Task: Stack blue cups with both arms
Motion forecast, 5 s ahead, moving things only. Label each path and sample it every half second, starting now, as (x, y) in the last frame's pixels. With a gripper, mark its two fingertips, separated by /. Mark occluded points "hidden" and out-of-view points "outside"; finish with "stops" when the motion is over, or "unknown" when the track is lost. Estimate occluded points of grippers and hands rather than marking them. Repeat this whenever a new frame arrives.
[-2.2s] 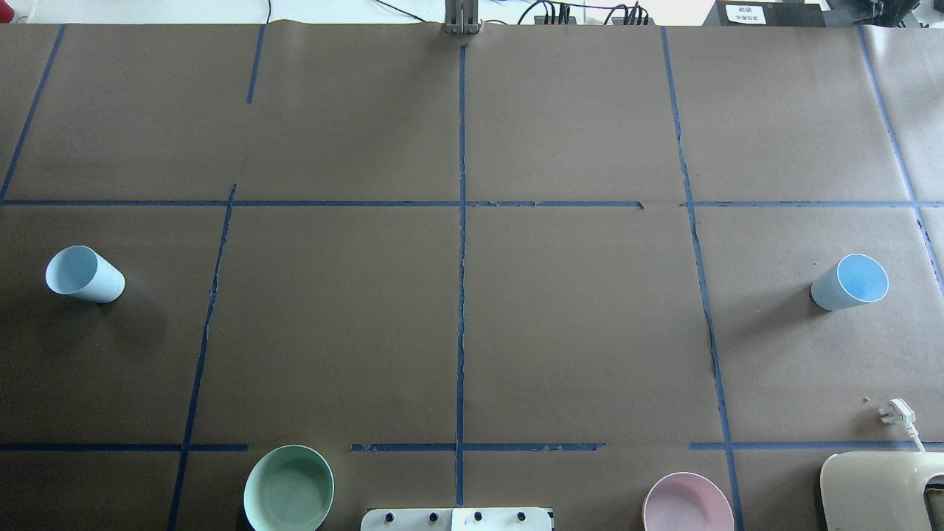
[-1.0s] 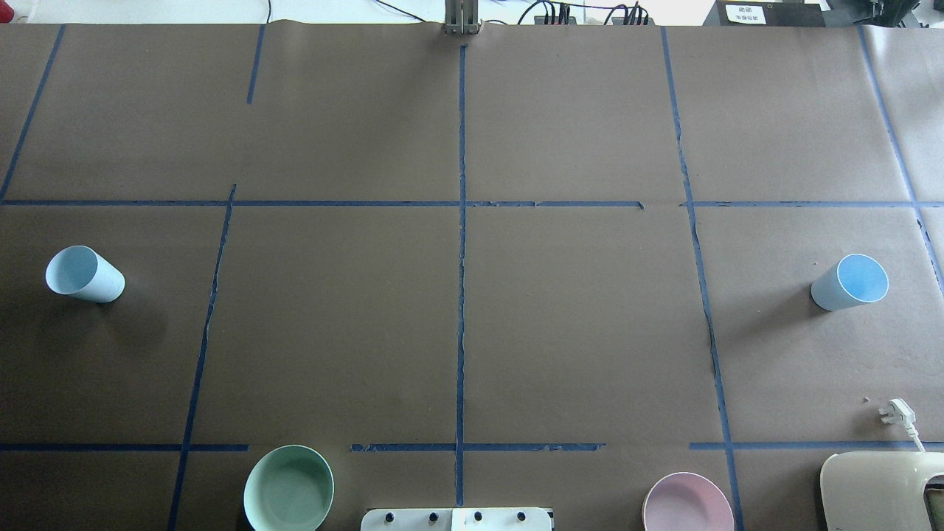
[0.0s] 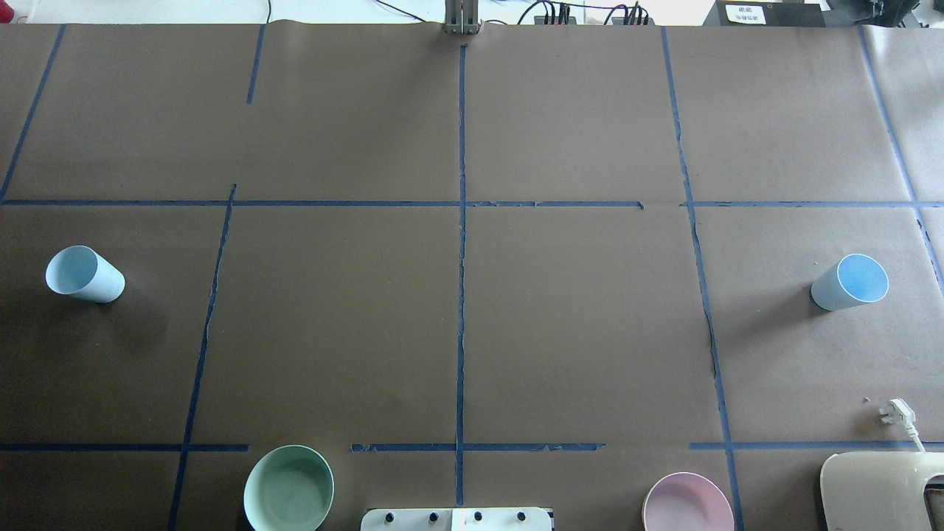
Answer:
light blue cup: (84, 274) (84, 274) (84, 274) (84, 274) (84, 274) (85, 277) (127, 264) (212, 233) (364, 256) (439, 271) (461, 277)
robot's left gripper: outside outside outside/(40, 239) (24, 267)/(77, 262) (30, 285)/(84, 281) (50, 291)/(81, 288) (82, 284)/(84, 283) (171, 240)/(174, 239) (352, 272)/(354, 272) (425, 285)/(427, 285) (442, 290)/(445, 289)

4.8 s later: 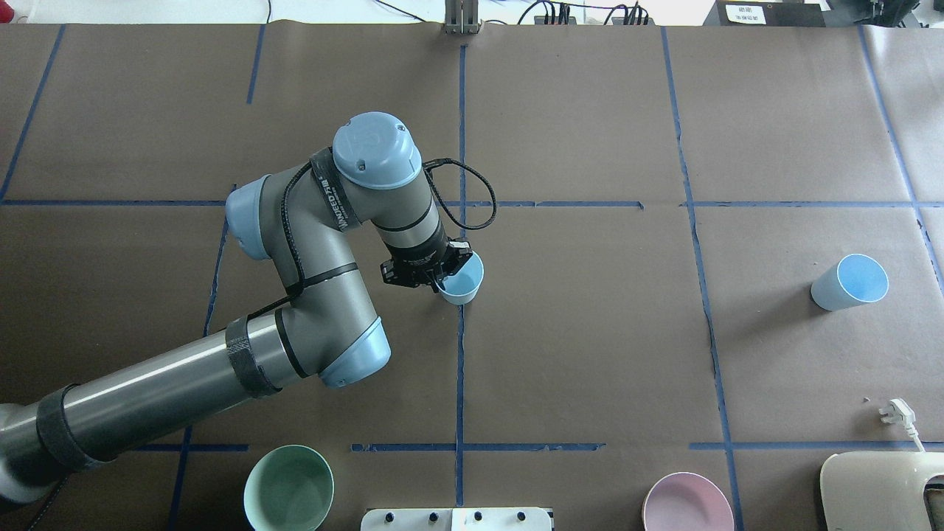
blue cup: (850, 282) (850, 282) (850, 282) (850, 282) (850, 282) (850, 282) (850, 282) (848, 282) (838, 274) (787, 239) (701, 215)
robot's left gripper: (440, 289)/(442, 288) (441, 291)/(448, 289) (412, 284)/(467, 267) (348, 265)/(410, 244) (242, 262)/(313, 248) (192, 259)/(265, 248) (188, 258)/(261, 246) (186, 259)/(258, 248) (179, 262)/(252, 250) (115, 257)/(189, 253) (23, 217)/(96, 223)
robot's right gripper: outside outside outside outside (914, 222)/outside (858, 254)/(908, 262) (856, 279)/(907, 287) (854, 287)/(890, 292) (862, 283)/(864, 283) (809, 242)/(811, 242) (707, 205)/(708, 205)

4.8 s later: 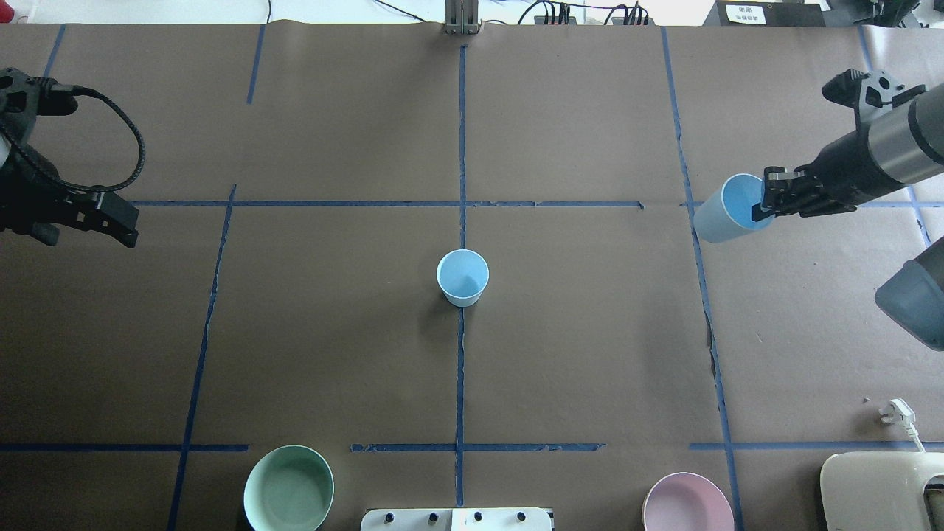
blue cup: (735, 208) (636, 228) (538, 248) (472, 256) (458, 255) (460, 256) (462, 266) stops
robot's left gripper: (54, 235)/(128, 237) outside/(27, 191) outside outside outside outside outside outside outside outside outside
robot's right gripper: (748, 214)/(750, 214) (612, 217)/(615, 217) (535, 260)/(537, 260) (493, 265)/(495, 265) (480, 259)/(482, 259) (483, 259)/(486, 259) (464, 253)/(506, 262) (497, 234)/(561, 245) (623, 202)/(690, 200) (784, 180)/(848, 170) (925, 173)/outside

